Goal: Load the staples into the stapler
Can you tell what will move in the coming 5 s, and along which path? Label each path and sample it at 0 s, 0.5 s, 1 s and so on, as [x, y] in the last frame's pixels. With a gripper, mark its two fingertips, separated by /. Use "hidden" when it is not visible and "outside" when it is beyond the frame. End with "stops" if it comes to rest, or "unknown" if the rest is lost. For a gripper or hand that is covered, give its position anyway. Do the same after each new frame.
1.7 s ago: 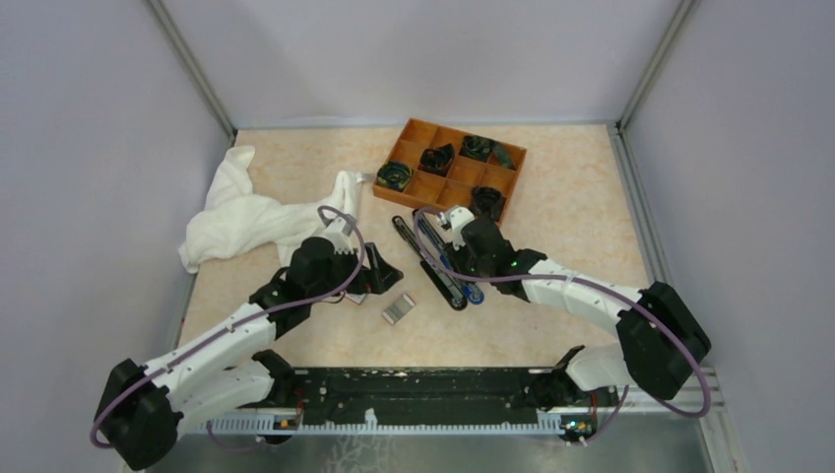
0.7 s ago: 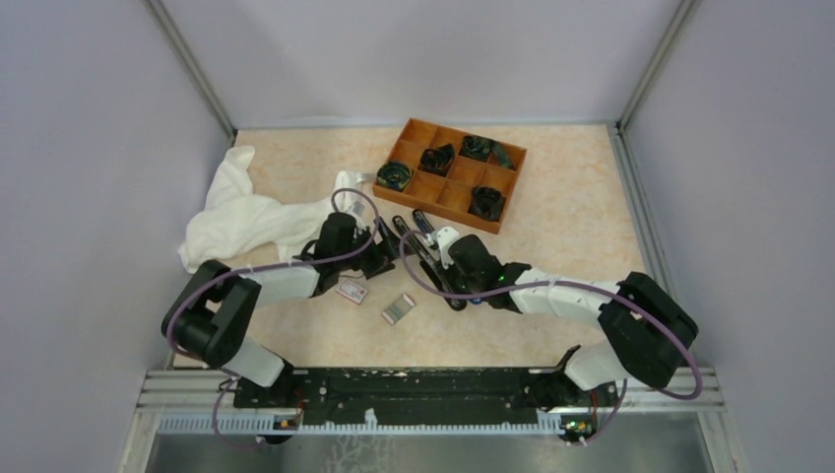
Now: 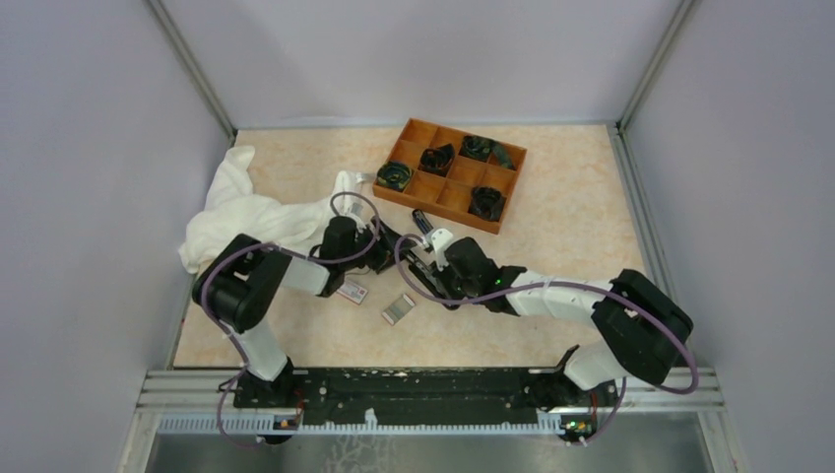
black stapler: [421, 265] [419, 263] [417, 263] [416, 267] [414, 269] [413, 271] [412, 274] [410, 276] [408, 278] stops
robot's left gripper: [401, 254]/[413, 241] [401, 237]/[409, 233] [402, 236]/[414, 236] [397, 238]/[419, 244] [396, 241]/[421, 248] [396, 242]/[422, 250] [393, 247]/[420, 258] [394, 251]/[422, 266] [391, 255]/[419, 272] [381, 268]/[408, 275] [364, 274]/[390, 268]
robot's right gripper: [439, 286]/[442, 283] [433, 283]/[436, 281] [428, 282]/[431, 279] [419, 278]/[422, 275] [416, 276]/[419, 273] [414, 276]/[417, 273] [411, 278]/[414, 275] [410, 279]/[413, 276] [408, 280]/[410, 277] [413, 288]/[422, 277] [410, 276]/[422, 260]

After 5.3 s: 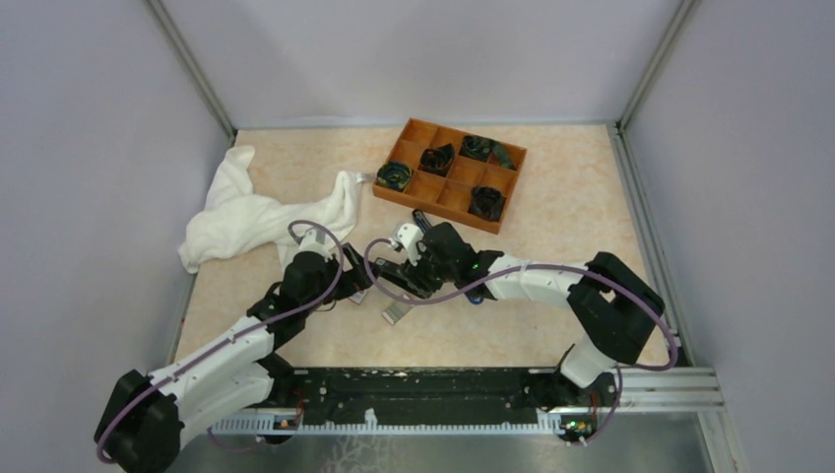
black stapler: [402, 276] [399, 274] [392, 264] [379, 246] [379, 246] [381, 247] [382, 247] [382, 247] hidden [381, 243] [381, 243]
blue stapler: [447, 256] [447, 256] [447, 256] [447, 256] [447, 256] [447, 257] [444, 261] [438, 275] stops
robot's left gripper: [356, 277]/[380, 267] [357, 283]/[382, 271] [355, 282]/[380, 271] [349, 279]/[374, 267] [359, 269]/[385, 260] [383, 269]/[406, 260] [403, 270]/[423, 260] [410, 267]/[427, 255] [415, 272]/[431, 259] [421, 266]/[436, 254] [429, 257]/[443, 250]
robot's right gripper: [410, 284]/[419, 269] [415, 285]/[420, 277] [409, 278]/[414, 271] [382, 256]/[394, 244] [422, 246]/[440, 234] [447, 265]/[463, 257] [451, 269]/[454, 267] [442, 284]/[446, 281] [442, 291]/[450, 286] [448, 296]/[452, 293] [450, 295]/[454, 292]

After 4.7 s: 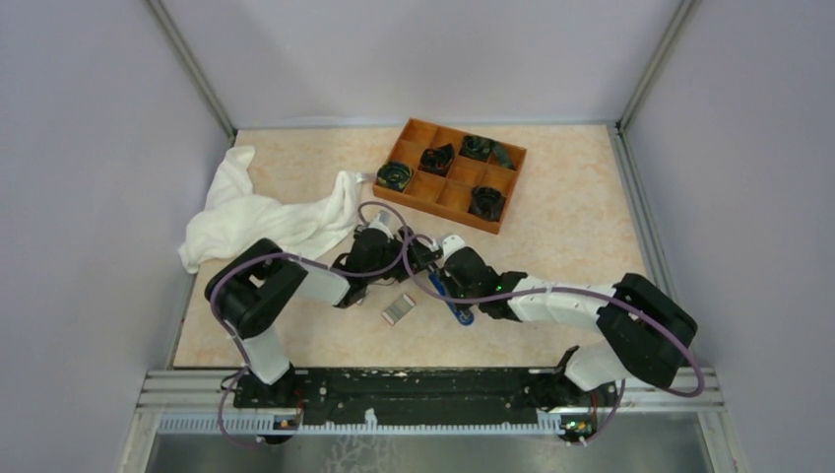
blue stapler: [441, 280] [444, 277] [441, 277] [439, 277] [437, 276] [435, 276] [434, 274] [431, 271] [429, 267] [438, 259] [443, 254]
robot's left gripper: [425, 264]/[440, 254] [431, 248]/[446, 245] [419, 245]/[437, 247] [411, 257]/[432, 263] [407, 263]/[430, 269] [392, 267]/[417, 269] [354, 272]/[380, 263] [346, 278]/[372, 267] [344, 278]/[370, 267] [339, 270]/[366, 258] [311, 247]/[341, 235]
robot's right gripper: [449, 296]/[453, 293] [447, 293]/[451, 291] [437, 279]/[441, 277] [431, 274]/[435, 271] [430, 275]/[438, 270] [435, 278]/[449, 268] [434, 278]/[447, 266] [443, 283]/[450, 277] [437, 280]/[444, 274] [447, 267]/[455, 262] [445, 253]/[468, 242]

